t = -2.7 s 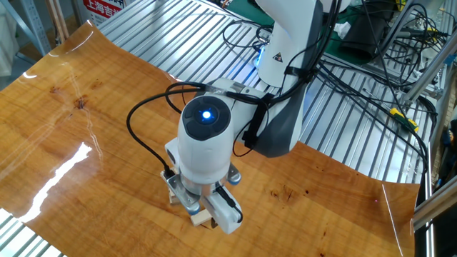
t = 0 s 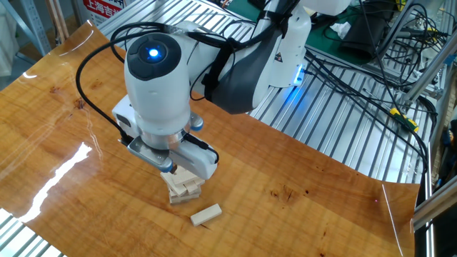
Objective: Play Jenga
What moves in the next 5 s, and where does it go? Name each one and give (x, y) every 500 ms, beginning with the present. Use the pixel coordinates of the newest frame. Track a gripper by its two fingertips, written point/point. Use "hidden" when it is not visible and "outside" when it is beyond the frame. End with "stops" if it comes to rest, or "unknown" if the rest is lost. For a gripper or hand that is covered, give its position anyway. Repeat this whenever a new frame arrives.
gripper: (180, 180)/(208, 203) (172, 165)/(172, 165) (181, 143)/(181, 143) (182, 143)/(182, 143) (181, 140)/(181, 140) (182, 141)/(182, 141) (182, 141)/(182, 141) (185, 140)/(185, 140) (185, 139)/(185, 139) (185, 137)/(185, 137) (191, 116)/(191, 116)

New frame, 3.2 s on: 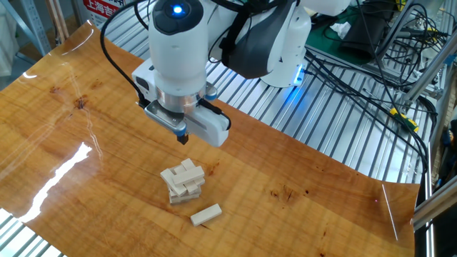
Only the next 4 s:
gripper: (182, 141)/(182, 141) (186, 139)/(186, 139) (185, 139)/(185, 139) (187, 130)/(187, 130) (194, 111)/(194, 111) stops

